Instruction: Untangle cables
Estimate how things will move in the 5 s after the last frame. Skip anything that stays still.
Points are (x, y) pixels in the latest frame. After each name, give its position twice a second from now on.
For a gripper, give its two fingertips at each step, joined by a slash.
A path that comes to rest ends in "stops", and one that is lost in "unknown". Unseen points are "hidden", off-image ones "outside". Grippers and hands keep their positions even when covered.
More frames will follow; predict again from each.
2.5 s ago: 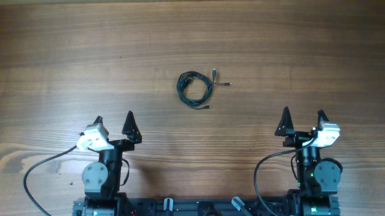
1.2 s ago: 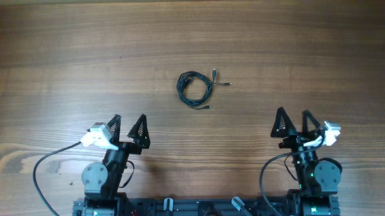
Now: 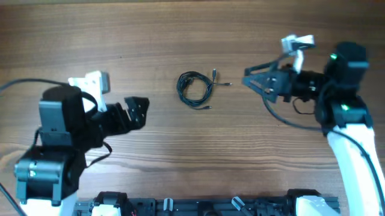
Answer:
black USB cable: (196, 89) (196, 89) (196, 89) (196, 89) (196, 89) (195, 89) (193, 87) (189, 82) (151, 97) (155, 85) (159, 81)
black USB cable: (196, 89) (196, 89) (196, 89) (196, 89) (195, 89) (195, 89) (193, 88) (188, 83) (150, 99) (154, 87) (157, 83)
thin black cable: (196, 90) (196, 90) (196, 90) (196, 90) (196, 90) (195, 90) (193, 88) (189, 83) (151, 101) (154, 91) (157, 87)
robot's left gripper: (118, 106)/(149, 102) (114, 107)/(146, 101) (148, 92)/(171, 90) (164, 84)/(182, 81) (173, 90)/(192, 88) (180, 94)/(184, 94) (188, 85)/(188, 85) (186, 82)/(186, 82) (150, 78)/(151, 78) (147, 63)/(148, 62) (151, 64)/(153, 64)
robot's right gripper: (243, 80)/(245, 71) (217, 104)/(242, 89) (190, 94)/(213, 79) (210, 103)/(242, 94) (221, 104)/(254, 100) (216, 106)/(248, 101) (206, 103)/(237, 98) (214, 83)/(227, 81) (214, 84)/(228, 82) (170, 106)/(190, 86) (165, 102)/(178, 84)

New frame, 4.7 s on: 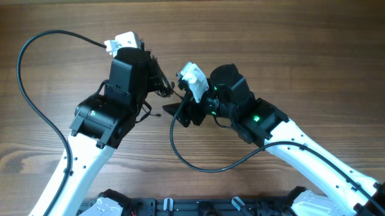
black USB cable: (156, 81) (160, 81) (168, 78) (182, 72) (193, 68) (196, 75) (198, 81) (197, 83) (191, 88) (182, 97) (173, 106)
black USB cable: (155, 83) (159, 83) (166, 81) (178, 76) (189, 73) (191, 80) (193, 86) (192, 86) (186, 90) (176, 98) (167, 106)
thin black cable: (156, 87) (158, 87) (164, 85) (176, 81) (186, 78) (187, 83) (189, 88) (185, 85) (179, 86) (171, 91) (163, 97)
robot's left gripper: (146, 63)/(147, 62) (156, 66)/(158, 66) (154, 67)/(162, 66) (140, 83)/(173, 78) (150, 79)/(182, 74) (160, 90)/(186, 86) (128, 110)/(158, 109) (109, 116)/(138, 104) (110, 116)/(136, 100) (158, 94)/(175, 92) (125, 139)/(153, 124)
robot's right gripper: (163, 108)/(178, 87) (165, 97)/(177, 83) (175, 90)/(175, 89) (196, 76)/(197, 75) (201, 77)/(202, 76) (201, 76)/(202, 76) (237, 71)/(238, 71) (248, 75)/(249, 75) (256, 74)/(264, 75) (209, 81)/(238, 65) (208, 87)/(235, 69)

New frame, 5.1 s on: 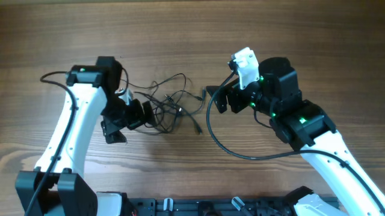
black USB cable: (171, 108) (176, 109) (180, 110) (186, 95) (204, 57) (250, 62) (303, 79) (356, 96) (362, 94) (357, 92) (357, 98)
black USB cable: (165, 108) (167, 110) (170, 112) (171, 107) (178, 121) (180, 128) (181, 133) (182, 137) stops
thin black cable: (161, 98) (162, 99) (163, 101) (163, 101) (166, 114) (168, 117) stops
robot's left gripper: (127, 141)/(156, 127) (94, 116)/(124, 103) (110, 119)/(138, 104) (111, 122)/(140, 107) (111, 122)/(140, 107) (123, 123)/(151, 110) (124, 125)/(152, 112) stops
robot's right gripper: (208, 88)/(235, 71) (198, 113)/(217, 95) (201, 116)/(212, 107) (191, 92)/(192, 92) (217, 8)/(218, 8) outside outside outside (370, 88)/(370, 116) (340, 107)/(347, 126) (312, 76)/(313, 76)

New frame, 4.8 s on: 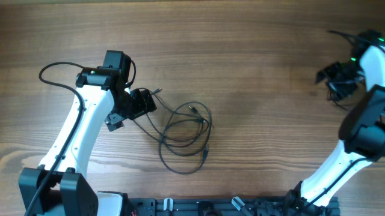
black USB cable: (355, 96) (362, 100) (372, 104) (382, 108) stops
black USB cable: (182, 138) (182, 138) (182, 138) (182, 138) (182, 138) (182, 138) (182, 138) (182, 138) (182, 138) (183, 132) (189, 110)
robot's left gripper: (125, 124)/(153, 111) (126, 123)/(154, 110) (126, 123)/(154, 110) (126, 123)/(154, 110) (127, 121)/(155, 108) (128, 116)/(155, 103) (124, 114)/(151, 102) (96, 113)/(123, 98) stops
robot's right gripper: (318, 84)/(328, 97) (320, 72)/(320, 72) (333, 87)/(333, 87) outside (374, 105)/(375, 132) (265, 75)/(273, 92) (220, 110)/(244, 103) (182, 114)/(205, 101) (182, 115)/(201, 100) (195, 110)/(199, 106) (203, 79)/(203, 79)

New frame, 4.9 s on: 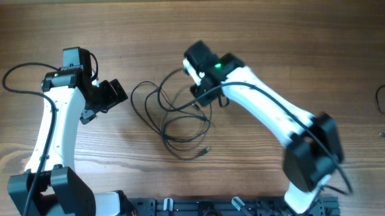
black USB cable: (184, 124) (227, 44) (303, 55) (379, 66) (376, 86) (374, 106) (373, 110) stops
robot's right gripper: (204, 90)/(205, 90) (294, 2)/(294, 2) outside outside outside outside (303, 59)/(320, 74) (212, 99)/(241, 101) (175, 115)/(200, 134) (184, 113)/(204, 135) (183, 118)/(203, 136)

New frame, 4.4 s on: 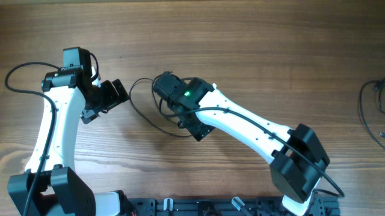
black USB cable: (373, 110) (373, 110) (373, 110) (373, 110) (373, 110) (373, 110) (373, 110) (373, 110) (373, 110) (374, 109) (378, 103)
thin black cable: (168, 106) (168, 106) (168, 106) (179, 100) (231, 69) (334, 63) (370, 80) (365, 103) (364, 110) (365, 110) (373, 102)
robot's right gripper: (181, 109)/(201, 131) (185, 119)/(203, 137) (191, 119)/(204, 130) (200, 122)/(203, 124) (198, 98)/(198, 98) outside outside (382, 110)/(379, 138) outside (352, 117)/(352, 117) (359, 120)/(359, 120)

